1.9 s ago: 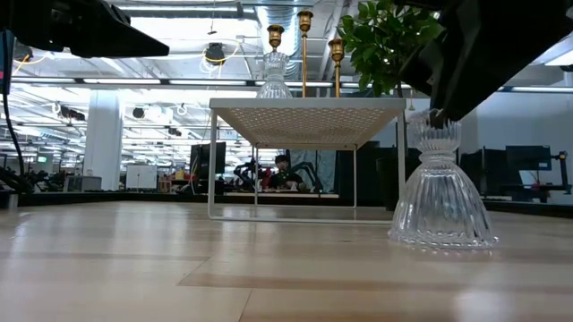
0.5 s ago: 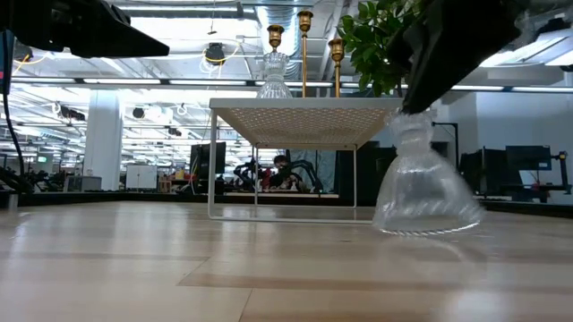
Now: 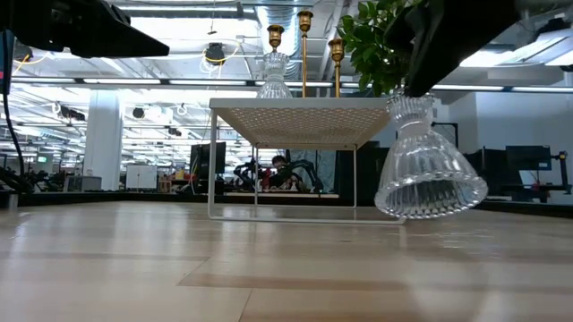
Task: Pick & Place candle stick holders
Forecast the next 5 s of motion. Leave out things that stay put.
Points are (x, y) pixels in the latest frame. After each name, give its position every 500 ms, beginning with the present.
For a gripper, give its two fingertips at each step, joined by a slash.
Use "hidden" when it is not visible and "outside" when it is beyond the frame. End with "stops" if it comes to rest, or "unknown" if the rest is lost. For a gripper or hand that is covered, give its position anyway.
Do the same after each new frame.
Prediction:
clear ribbed glass candlestick holder: (424, 157) (386, 63) (369, 69) (351, 75) (337, 79) stops
robot's right gripper: (412, 97)/(412, 97) (385, 10)/(385, 10) (340, 6)/(340, 6) (341, 50)/(341, 50) (335, 55)/(334, 55) (335, 57)/(334, 55) (334, 9)/(332, 10) outside outside outside outside

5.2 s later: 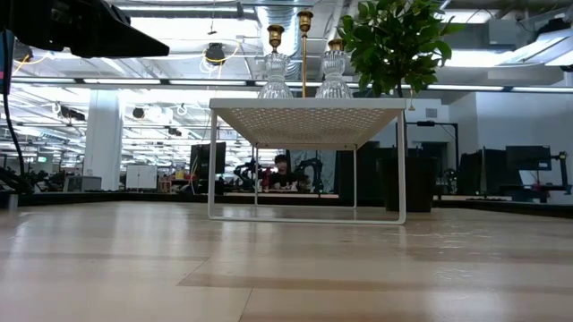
robot's left gripper: (166, 48)/(165, 47) (166, 48)/(165, 48) (166, 47)/(165, 47) (166, 47)/(165, 47) (166, 47)/(165, 47) (166, 47)/(165, 47) (166, 47)/(165, 47) (166, 46)/(166, 46) (166, 46)/(166, 46) (167, 43)/(167, 43) (187, 12)/(187, 12)
robot's right gripper: outside outside outside (476, 9)/(476, 9) (464, 62)/(464, 62) (461, 75)/(461, 75) stops

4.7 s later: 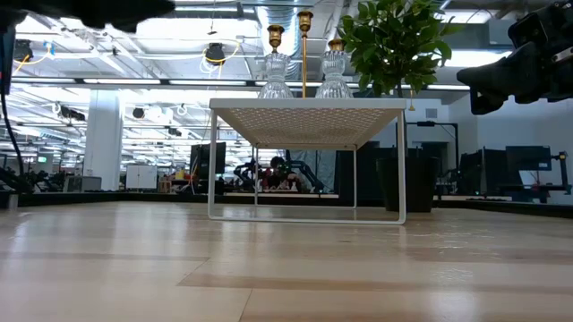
robot's left gripper: (172, 7)/(172, 7) (184, 6)/(184, 6) (165, 6)/(164, 5) outside outside outside (135, 31)/(134, 30) (136, 70)/(135, 69) (136, 84)/(136, 84) (135, 113)/(134, 113) (132, 133)/(131, 133)

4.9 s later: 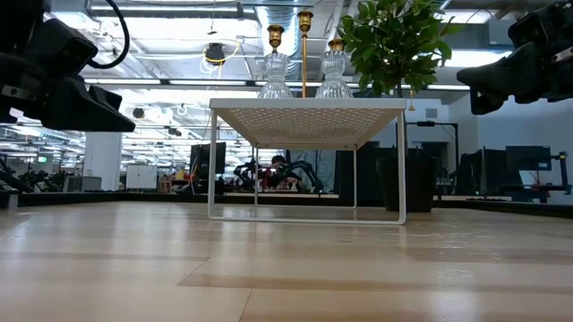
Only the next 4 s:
robot's left gripper: (133, 131)/(132, 131) (132, 135)/(131, 135) (137, 58)/(137, 57) (149, 57)/(149, 57) (119, 48)/(118, 47) (127, 92)/(127, 91) stops

